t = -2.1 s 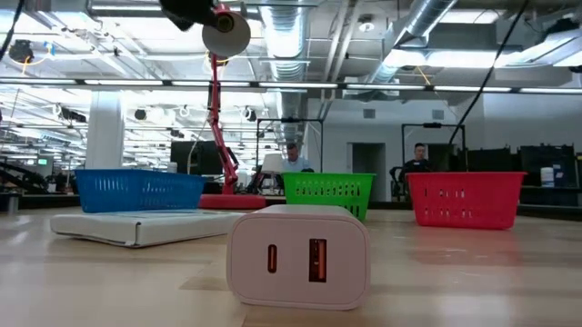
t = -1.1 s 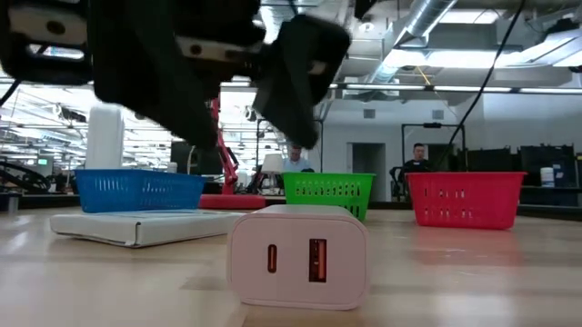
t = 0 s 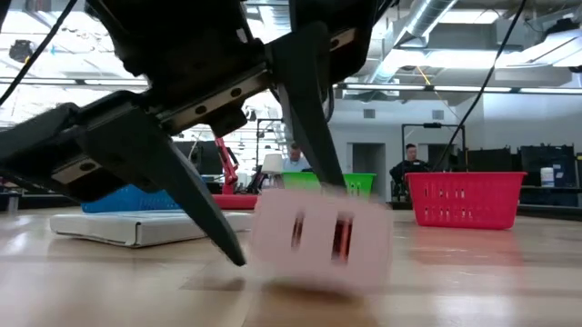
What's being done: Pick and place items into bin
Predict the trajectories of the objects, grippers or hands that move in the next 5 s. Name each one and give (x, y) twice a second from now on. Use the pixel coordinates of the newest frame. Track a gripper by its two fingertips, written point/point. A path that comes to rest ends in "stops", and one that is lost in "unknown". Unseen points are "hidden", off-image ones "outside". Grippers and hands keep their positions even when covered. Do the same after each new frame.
pink USB charger: (320, 240) (272, 253) (263, 256) stops
robot's left gripper: (331, 216)/(239, 268) (320, 225)/(235, 269) (318, 205)/(243, 248) (252, 205)/(187, 229) (220, 8)/(179, 2) outside outside outside outside outside outside
robot's right gripper: (371, 10)/(368, 25) (370, 14)/(367, 29) outside/(381, 7) outside outside (580, 115)/(499, 133) (340, 123)/(310, 133) (335, 127)/(302, 134) (337, 127)/(301, 135) (334, 121)/(297, 131) (300, 126)/(271, 130)

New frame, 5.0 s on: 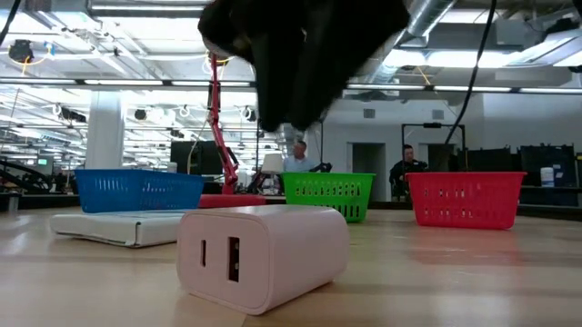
pink USB charger: (263, 256) (263, 256) (263, 256) (263, 256) (263, 256) (263, 256) (263, 256) (271, 252) (241, 203) (203, 153) (172, 123)
robot's right gripper: (300, 126)/(271, 130) (278, 96)/(255, 105) (302, 15)/(216, 66) (232, 7)/(150, 73) (254, 230)/(174, 218) (297, 248)/(205, 229) (290, 246)/(207, 229) outside/(213, 298) (263, 294)/(216, 272) (155, 168)/(154, 154) (145, 110)/(156, 108)

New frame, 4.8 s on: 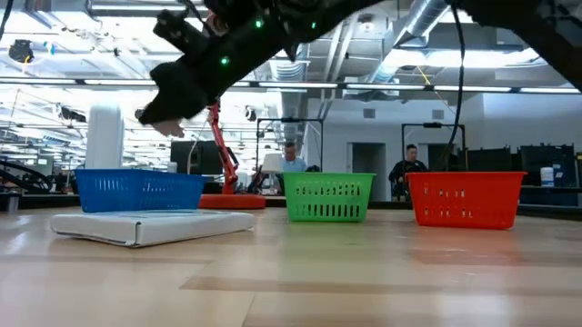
robot's left gripper: outside outside outside outside outside (146, 54)/(123, 40) (63, 29)/(36, 24) (85, 39)/(79, 14) (104, 14)/outside (150, 75)/(145, 44) (193, 114)/(192, 108)
robot's right gripper: (139, 121)/(151, 114) (156, 125)/(168, 124) (151, 129)/(159, 129) (186, 45)/(190, 51) outside/(284, 1) (338, 21)/(329, 34) outside outside outside outside (403, 23)/(393, 37)

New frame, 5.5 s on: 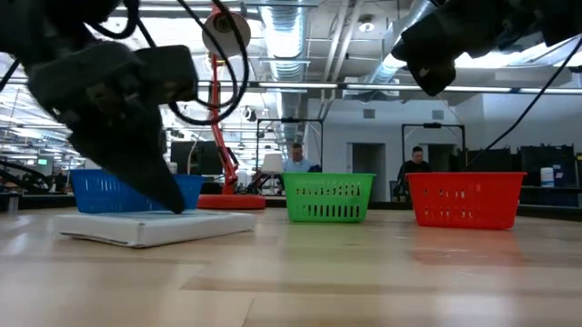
flat white box: (156, 226) (163, 229) (171, 232) (176, 234) (176, 234) (176, 234) (179, 234) (192, 235) stops
robot's left gripper: (184, 211)/(184, 211) (214, 189)/(214, 189) (196, 161)/(195, 161) (150, 177)/(149, 177) (112, 191)/(97, 191) (147, 168)/(100, 170) (134, 155)/(87, 160) (151, 217)/(98, 255) (166, 196)/(120, 231) (161, 201)/(115, 236) (161, 202)/(115, 236)
robot's right gripper: (400, 38)/(390, 52) (387, 67)/(380, 80) (324, 87)/(317, 98) (246, 154)/(245, 161) (250, 158)/(249, 165) (247, 164)/(247, 164) (223, 190)/(223, 190) (231, 216)/(231, 216) (231, 218)/(231, 218) (225, 211)/(225, 211) (238, 209)/(238, 209)

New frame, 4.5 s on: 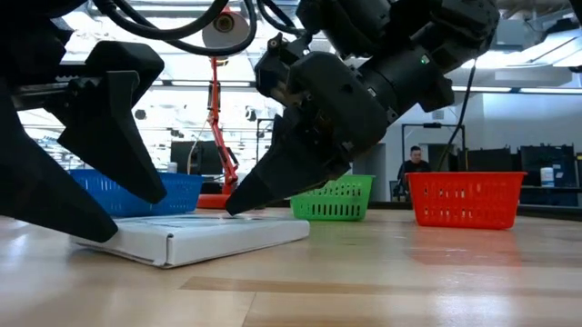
flat white box: (189, 236) (191, 235) (201, 232) (211, 230) (212, 226) (213, 225) (218, 207) (236, 179) (298, 127) (359, 75) (415, 67)
robot's left gripper: (161, 201)/(115, 236) (161, 202)/(115, 236) (161, 201)/(116, 235) (176, 185)/(135, 218) (176, 198)/(138, 237) (181, 198)/(138, 242) (202, 217)/(165, 258) (235, 173)/(215, 211) (218, 150)/(214, 157) (265, 67)/(264, 73) (418, 51)/(420, 54)
robot's right gripper: (225, 211)/(225, 211) (238, 209)/(238, 209) (255, 222)/(255, 222) (267, 236)/(267, 236) (265, 235)/(265, 235) (266, 237)/(266, 237) (266, 237)/(266, 237) (244, 218)/(244, 218) (209, 176)/(209, 176) (320, 19)/(320, 19) outside

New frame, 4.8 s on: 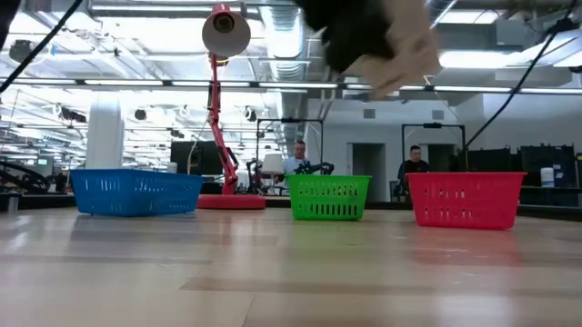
flat white box: (397, 44) (443, 103) (455, 142) (450, 169) (452, 185) (454, 196) (454, 202) stops
red plastic basket: (466, 200) (466, 200) (466, 200) (458, 199) stops
robot's left gripper: (380, 57)/(382, 60) (438, 109)/(439, 114) (448, 149)/(448, 154) (429, 166)/(428, 176) (435, 161)/(433, 173) (446, 151)/(443, 165) (405, 100)/(399, 112) outside outside (163, 20)/(157, 16) outside
robot's right gripper: outside outside outside outside outside outside outside outside (508, 28)/(508, 28) outside (516, 1)/(516, 1)

